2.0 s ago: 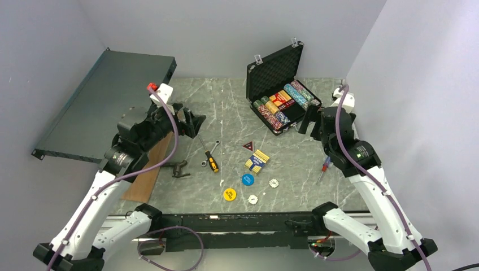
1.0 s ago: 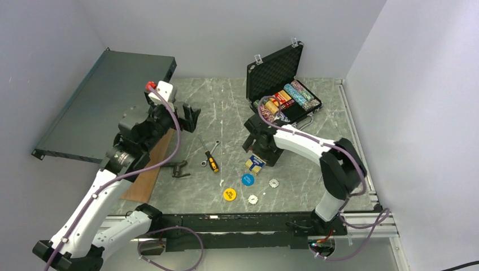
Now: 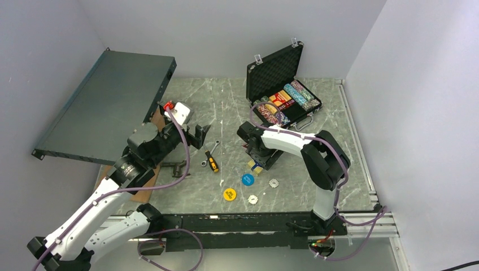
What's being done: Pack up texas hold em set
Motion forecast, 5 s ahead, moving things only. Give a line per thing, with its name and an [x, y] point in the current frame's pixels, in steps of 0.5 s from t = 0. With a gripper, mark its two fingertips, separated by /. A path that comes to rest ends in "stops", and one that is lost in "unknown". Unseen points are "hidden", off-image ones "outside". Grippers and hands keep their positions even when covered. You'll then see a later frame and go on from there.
blue and yellow card box: [257, 162] [267, 150] [295, 112] [295, 108] [292, 108] stops
robot's right gripper: [255, 158]/[267, 167] [262, 146]/[273, 156] [298, 104]/[306, 115] [296, 101]/[304, 110] [294, 101]/[302, 110] [292, 104]/[299, 114] [289, 103]/[299, 117] [293, 98]/[307, 107] [292, 97]/[305, 102] [288, 99]/[298, 103] [281, 97]/[291, 100]

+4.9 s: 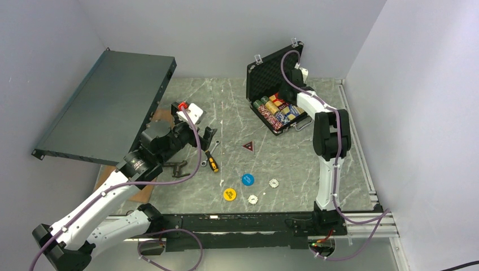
robot's right gripper: [282, 97]/[292, 101] [281, 104]/[289, 107] [279, 99]/[294, 104] [273, 127]/[294, 129] [241, 164]/[262, 158] [235, 181]/[254, 174] [239, 185]/[256, 177] [240, 184]/[255, 178] [239, 182]/[253, 176] [241, 181]/[251, 176] [243, 179]/[253, 175]

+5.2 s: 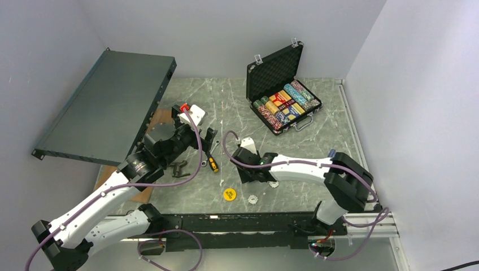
robot's left gripper: [195, 115]/[217, 130] [195, 115]/[217, 130] [197, 116]/[218, 131] [199, 117]/[220, 132] [200, 117]/[220, 132] [200, 117]/[220, 132] [200, 117]/[220, 132] [187, 113]/[210, 127] [176, 110]/[202, 121] [180, 111]/[205, 122] [181, 111]/[206, 123]
robot's right gripper: [245, 175]/[255, 172] [274, 132]/[284, 133] [284, 89]/[293, 92] [280, 89]/[288, 91] [280, 90]/[288, 93] [277, 90]/[290, 94] [266, 102]/[283, 104] [230, 170]/[248, 164] [221, 199]/[236, 189] stops

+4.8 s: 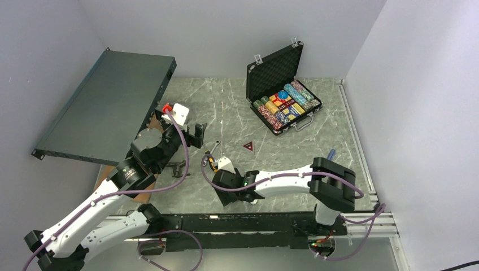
robot's right gripper: [223, 198]/[235, 190] [223, 198]/[234, 191] [227, 195]/[236, 189] [269, 141]/[280, 142] [282, 97]/[291, 99] [282, 89]/[291, 90] [279, 90]/[290, 92] [278, 102]/[293, 103] [231, 161]/[247, 153] [229, 173]/[244, 165] [229, 176]/[244, 169]

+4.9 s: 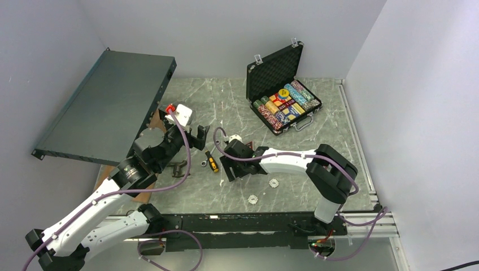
robot's right gripper: [229, 176]/[244, 169] [229, 176]/[242, 169] [230, 175]/[239, 170] [251, 149]/[261, 147] [278, 104]/[288, 105] [278, 96]/[287, 98] [275, 99]/[283, 100] [272, 99]/[282, 101] [273, 103]/[288, 106] [262, 155]/[280, 155] [257, 178]/[276, 177]

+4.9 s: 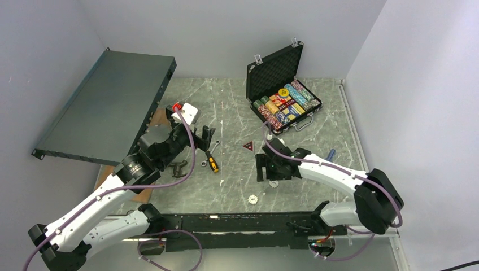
red and black triangular marker: [249, 146] [249, 146] [249, 146] [249, 146] [249, 146] [249, 146] [249, 146] [257, 135] [277, 114] [289, 108] [288, 110]
robot's right gripper: [258, 179]/[277, 178] [239, 150]/[259, 150] [242, 143]/[258, 155] [244, 140]/[257, 152] [245, 140]/[257, 153] [246, 143]/[256, 154] [247, 144]/[255, 153] [250, 138]/[259, 148] [287, 105]/[295, 116] [289, 106]/[298, 114] [289, 103]/[300, 116]

